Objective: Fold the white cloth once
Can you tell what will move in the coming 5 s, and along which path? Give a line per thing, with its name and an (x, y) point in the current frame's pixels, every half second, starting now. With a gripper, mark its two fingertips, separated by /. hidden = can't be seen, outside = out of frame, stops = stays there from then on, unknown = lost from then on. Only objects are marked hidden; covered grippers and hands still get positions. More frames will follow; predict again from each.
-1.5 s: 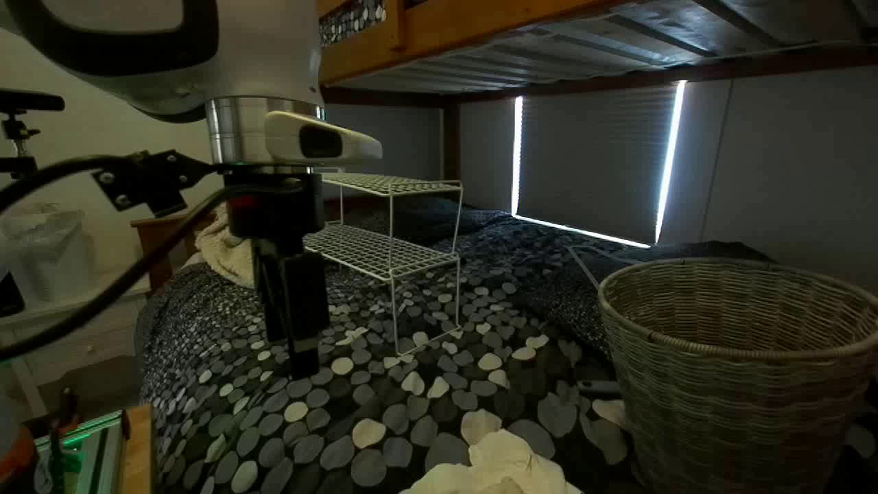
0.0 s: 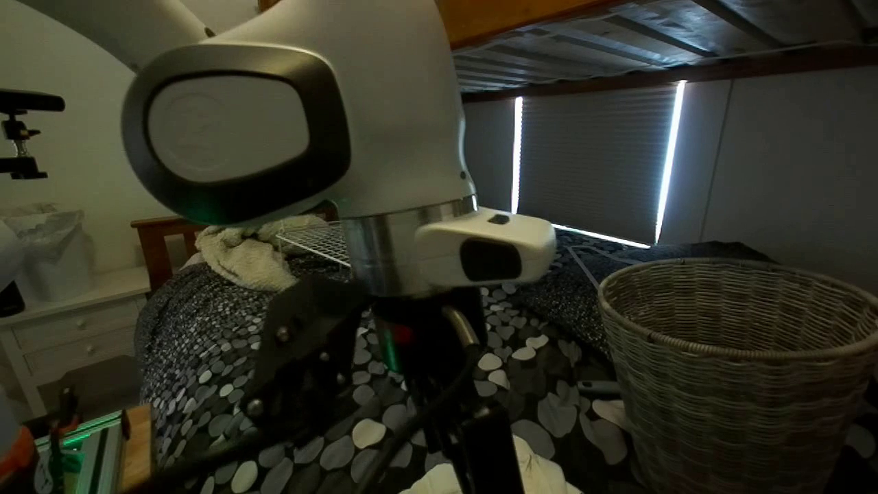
white cloth: (494, 486) (494, 486) (494, 486) hidden hidden (518, 488) (526, 480) (484, 471) (476, 475) (467, 480) (463, 479)
gripper: outside/(440, 450) outside outside outside outside outside (522, 451)/(520, 449) (395, 424)/(394, 422) (327, 465)/(326, 463) (365, 479)/(364, 477) (385, 488)/(381, 482)

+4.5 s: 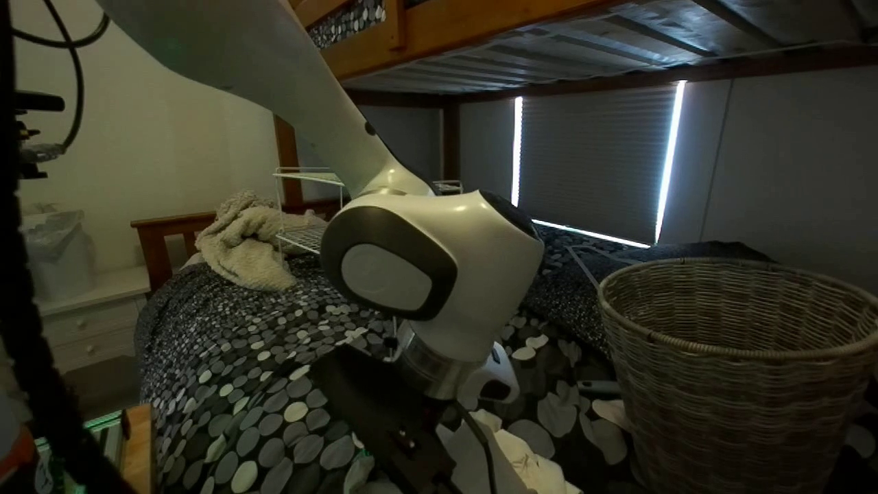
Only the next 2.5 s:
gripper: (368, 479)/(366, 478) (386, 490)/(380, 482) (415, 492)/(381, 446) (459, 437)/(412, 379) (459, 357)/(421, 322) (438, 310)/(408, 288)

